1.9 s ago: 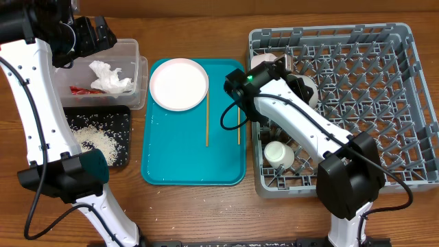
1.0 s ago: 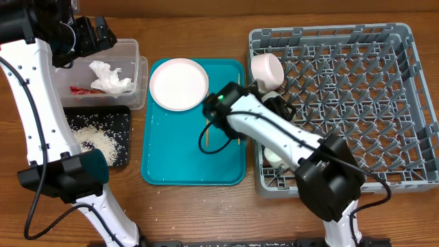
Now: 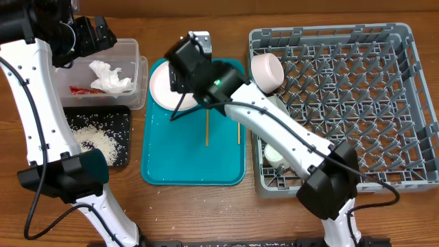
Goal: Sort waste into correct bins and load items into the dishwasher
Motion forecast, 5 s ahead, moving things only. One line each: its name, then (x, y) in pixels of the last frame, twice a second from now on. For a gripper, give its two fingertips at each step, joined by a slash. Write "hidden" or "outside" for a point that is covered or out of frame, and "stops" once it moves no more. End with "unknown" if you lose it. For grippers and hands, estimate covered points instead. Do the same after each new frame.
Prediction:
pink plate: (179, 84) (179, 84) (185, 77) (199, 59) (213, 40) (265, 26) (323, 30) (308, 46) (298, 52) (288, 57) (282, 61)
wooden chopstick: (207, 110) (207, 110) (211, 111) (221, 111) (230, 112) (236, 112) stops
robot's right gripper: (179, 74)/(208, 72) (191, 100)/(200, 102) (194, 106)/(202, 108) (203, 110)/(203, 110) (218, 83)/(218, 83) (320, 29)/(320, 29) (347, 30)/(347, 30) (329, 38)/(332, 37) (288, 46)/(318, 38) (208, 68)/(230, 64) (215, 102)/(234, 98)

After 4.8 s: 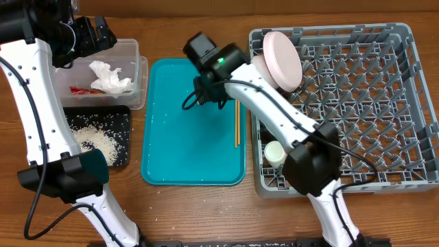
wooden chopstick: (236, 112) (234, 112) (231, 112) (225, 113) (220, 114) (220, 114) (220, 114) (212, 115) (212, 115) (217, 97) (271, 57)
wooden chopstick: (239, 109) (238, 109) (235, 109) (229, 111) (224, 113) (224, 113) (224, 113) (221, 114) (215, 114) (219, 96) (275, 57)
robot's right gripper: (207, 98)/(227, 94) (222, 106)/(240, 104) (224, 116)/(236, 115) (222, 120)/(226, 119) (218, 114)/(233, 111) (203, 115)/(220, 109) (204, 111)/(221, 106) (208, 112)/(224, 108) (216, 113)/(217, 113) (213, 92)/(214, 92) (274, 37)/(276, 37)

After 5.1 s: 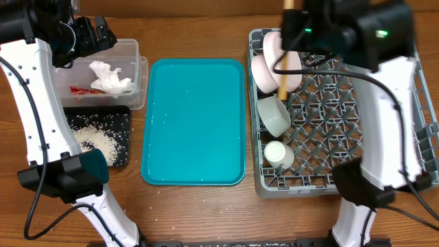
wooden chopstick: (285, 48) (307, 104) (305, 134) stops
wooden chopstick: (288, 48) (310, 104) (308, 134) stops
robot's left gripper: (82, 54)/(116, 40) (82, 54)/(116, 40) (82, 54)/(116, 40) (82, 54)/(116, 40) (82, 54)/(116, 40) (82, 54)/(116, 40) (82, 54)/(116, 40) (82, 54)/(116, 40) (82, 54)/(116, 40) (82, 54)/(116, 40) (99, 18)/(137, 18)
robot's right gripper: (292, 35)/(294, 36) (308, 95)/(309, 95) (300, 111)/(317, 110) (287, 66)/(328, 66) (297, 58)/(341, 56) (310, 35)/(355, 27) (319, 116)/(360, 108) (310, 140)/(346, 132) (308, 143)/(343, 135) stops

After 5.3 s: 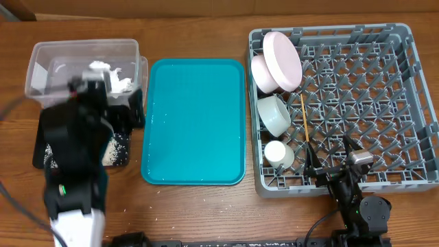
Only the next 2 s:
robot's left gripper: (99, 93)/(139, 92) (109, 141)/(145, 137) (110, 148)/(147, 144) stops

